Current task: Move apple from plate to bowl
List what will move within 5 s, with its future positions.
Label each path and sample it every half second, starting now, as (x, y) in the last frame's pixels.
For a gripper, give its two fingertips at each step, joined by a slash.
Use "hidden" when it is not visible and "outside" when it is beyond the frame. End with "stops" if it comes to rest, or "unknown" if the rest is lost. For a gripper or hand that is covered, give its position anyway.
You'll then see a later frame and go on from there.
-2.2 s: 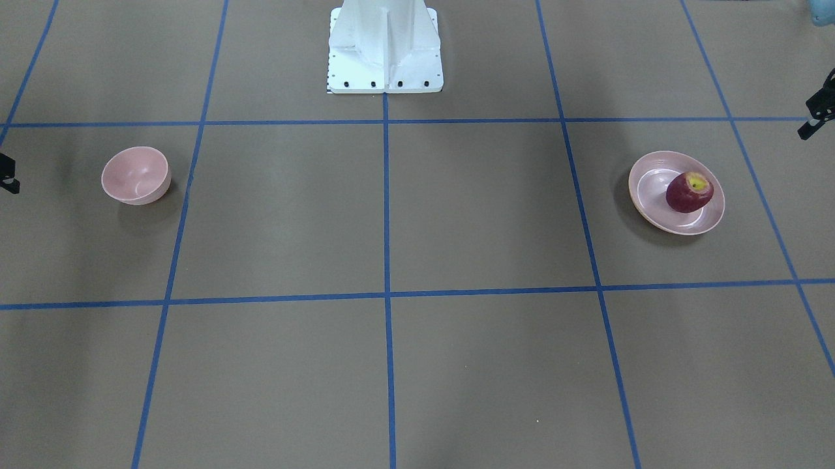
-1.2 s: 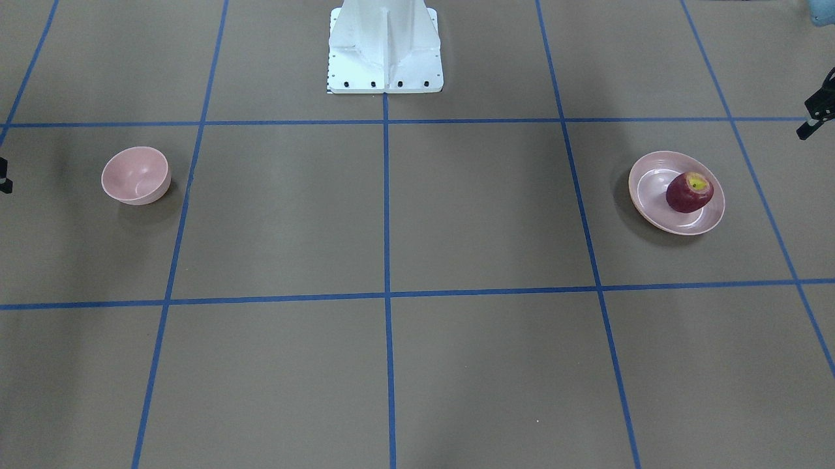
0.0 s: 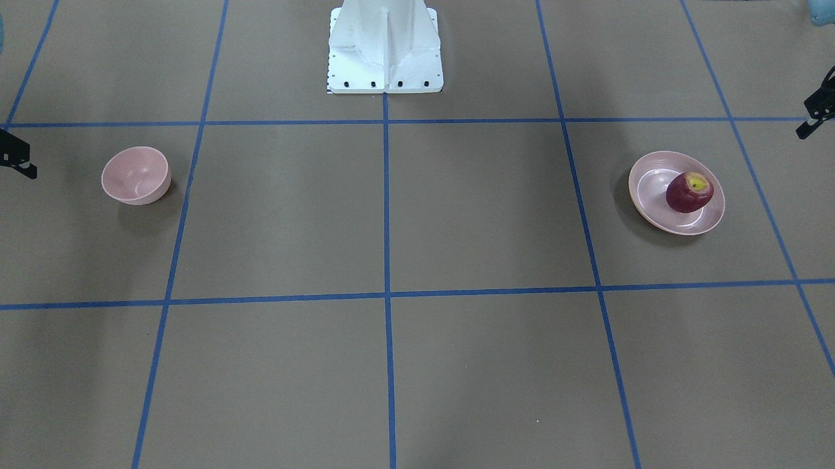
small pink bowl: (136, 176) (136, 176) (136, 176) (146, 181) (165, 190) (184, 200) (276, 256) (346, 279) (393, 279) (390, 281) (388, 284)
robot's left gripper: outside/(801, 137) outside/(801, 138) outside/(802, 138) outside/(803, 137) outside/(803, 137) outside/(802, 137) outside/(797, 137) outside/(793, 138) (822, 150)/(774, 141) (787, 154)/(741, 146) (767, 167)/(719, 161)
robot's right gripper: (36, 171)/outside (78, 173)/(26, 188) (114, 177)/(70, 190) (124, 176)/(87, 187) (114, 181)/(111, 181) (146, 194)/(145, 195) (242, 253)/(240, 252) (353, 275)/(351, 274) (366, 267)/(364, 266) (371, 271)/(353, 264) (255, 246)/(214, 237)

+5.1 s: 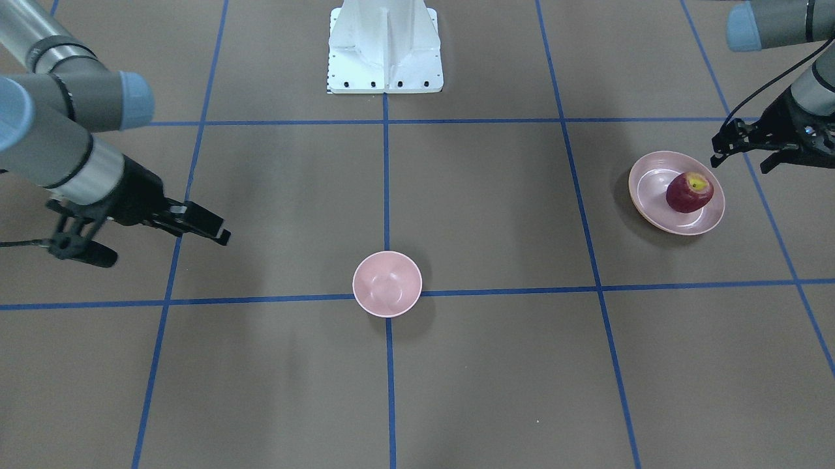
red apple: (689, 191) (689, 191) (689, 191) (686, 191) (670, 191) (578, 194) (489, 207) (408, 251) (377, 272) (381, 277) (384, 281)
robot's left gripper: (760, 171)/(713, 165) (719, 191)/(676, 187) (715, 195)/(672, 191) (710, 194)/(670, 191) (691, 188)/(656, 184) (609, 190)/(573, 187) (489, 203)/(445, 206) (401, 257)/(357, 265) (400, 271)/(358, 277) (406, 273)/(364, 279) (410, 275)/(368, 281)
robot's right gripper: (222, 237)/(181, 230) (120, 210)/(77, 212) (118, 209)/(74, 212) (118, 211)/(75, 211) (118, 212)/(74, 212) (91, 214)/(46, 216) (71, 212)/(26, 215) stops

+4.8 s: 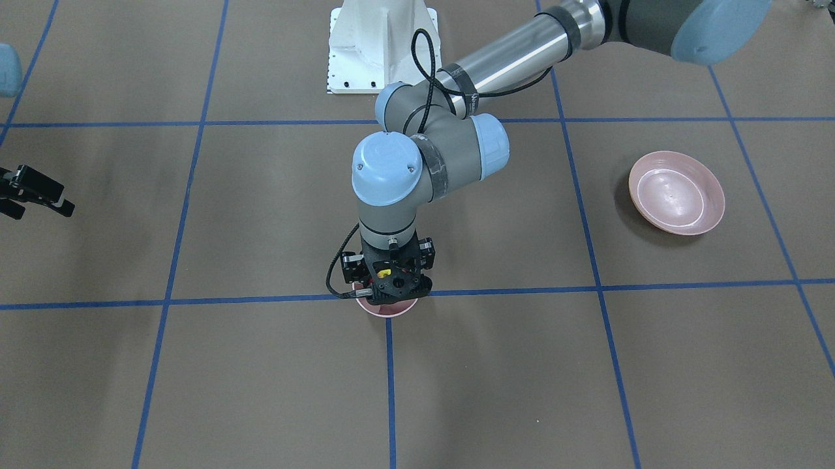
robot's left gripper: (410, 275)/(369, 282) (409, 273)/(365, 280) (417, 267)/(367, 274) (552, 207)/(500, 206) (749, 190)/(694, 178) outside/(783, 181) outside/(792, 179) stops
robot's right gripper: (69, 210)/(23, 213) (69, 210)/(23, 212) (67, 210)/(22, 213) (42, 209)/outside outside outside outside outside stops

